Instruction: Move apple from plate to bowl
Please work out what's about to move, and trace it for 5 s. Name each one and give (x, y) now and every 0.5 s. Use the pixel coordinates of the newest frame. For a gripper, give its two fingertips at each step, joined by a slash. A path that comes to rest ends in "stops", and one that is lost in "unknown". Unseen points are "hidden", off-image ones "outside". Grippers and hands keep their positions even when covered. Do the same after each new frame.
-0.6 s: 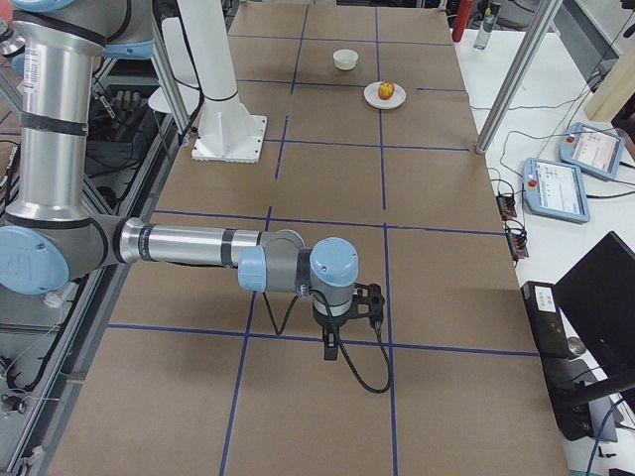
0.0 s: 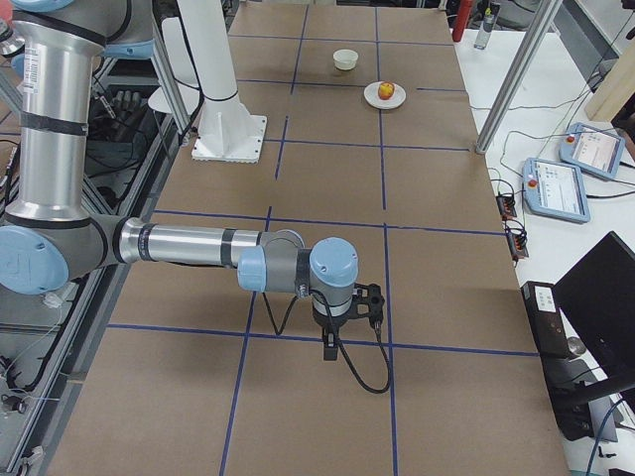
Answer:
red and yellow apple: (386, 91) (386, 91) (386, 91) (386, 91) (386, 91) (386, 91) (386, 91) (388, 87) (393, 76) (384, 63) (369, 50)
right gripper: outside outside (386, 35)/(387, 28) (386, 49)/(387, 42) (387, 77)/(388, 69) (388, 88)/(389, 80) (386, 93)/(387, 85) (387, 92)/(388, 84) (393, 80)/(393, 73) (384, 67)/(384, 60) (367, 53)/(368, 47)

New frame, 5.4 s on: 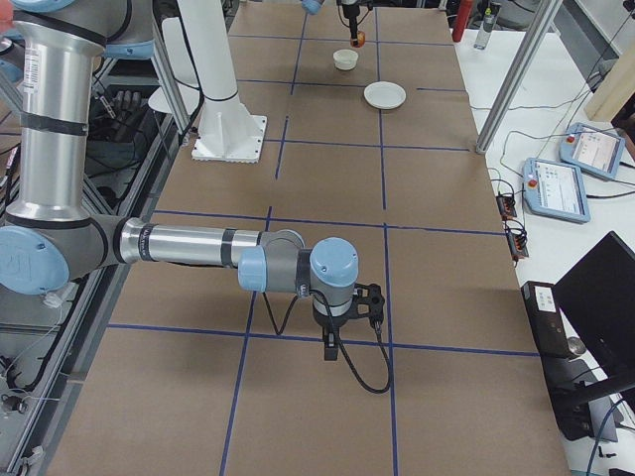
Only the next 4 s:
red and yellow apple: (357, 39) (354, 45) (351, 52) (348, 58) stops
right gripper: (354, 43)/(355, 37) (352, 48)/(352, 42) (349, 54)/(349, 48) (346, 59)/(346, 53) outside outside outside outside outside

